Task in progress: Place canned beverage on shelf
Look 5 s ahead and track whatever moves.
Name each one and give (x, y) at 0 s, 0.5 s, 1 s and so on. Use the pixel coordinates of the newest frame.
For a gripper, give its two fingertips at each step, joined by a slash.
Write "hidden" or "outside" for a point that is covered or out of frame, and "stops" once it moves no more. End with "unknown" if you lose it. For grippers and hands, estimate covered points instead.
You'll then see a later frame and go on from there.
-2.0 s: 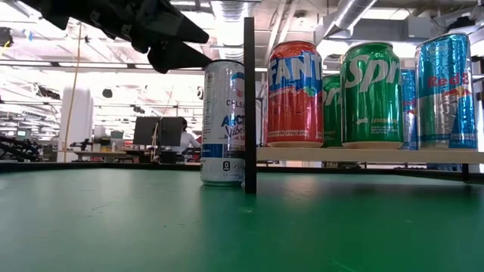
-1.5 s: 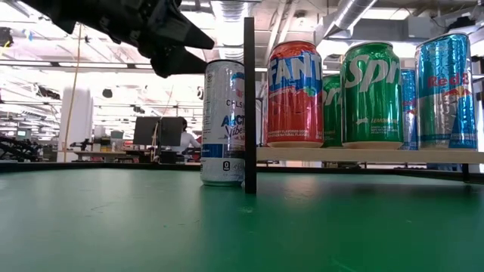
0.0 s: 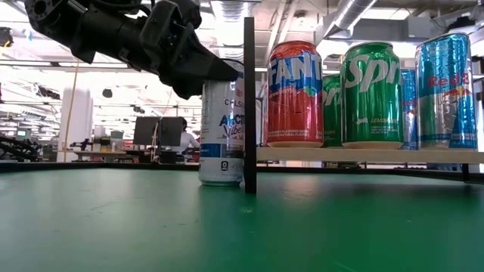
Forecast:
white and blue Celsius can: (222, 122) (174, 65) (126, 8) (308, 47) (453, 83) (448, 102) (446, 110) stops
robot's left gripper: (238, 88)/(239, 77) (196, 10)/outside outside outside outside outside outside outside outside outside outside

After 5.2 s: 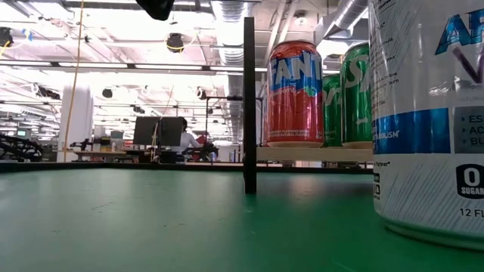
white and blue Celsius can: (443, 110) (443, 110) (443, 110) (443, 110) (449, 101) (475, 60) hidden hidden hidden (482, 79) (481, 83)
robot's right gripper: outside outside outside outside/(371, 11) outside outside outside outside outside/(477, 39) outside/(478, 39) outside/(479, 52)

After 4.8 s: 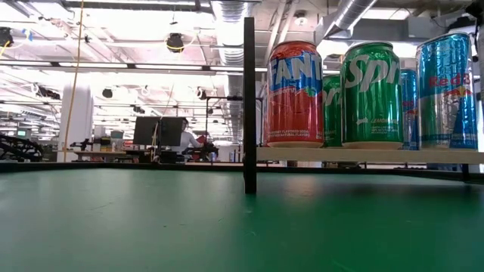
robot's left gripper: outside outside outside outside outside outside outside outside (148, 8)/outside (139, 35)/(126, 12) (139, 32)/(126, 10)
robot's right gripper: outside/(479, 42) outside/(482, 51) outside outside outside outside/(476, 58) outside/(458, 17) outside outside outside outside

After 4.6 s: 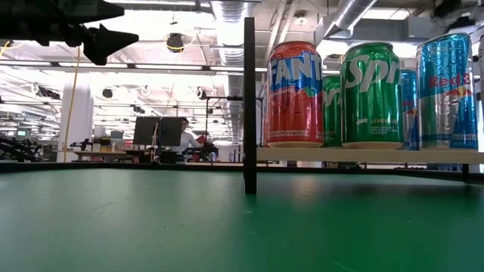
robot's left gripper: (139, 36)/(127, 13) (139, 33)/(126, 11) (137, 33)/(124, 13) (129, 42)/(118, 24) (130, 53)/(120, 34) (130, 55)/(120, 36) (130, 57)/(122, 38) (129, 67)/(121, 51) (130, 51)/(117, 31) (133, 54)/(122, 36) (132, 81)/(122, 69)

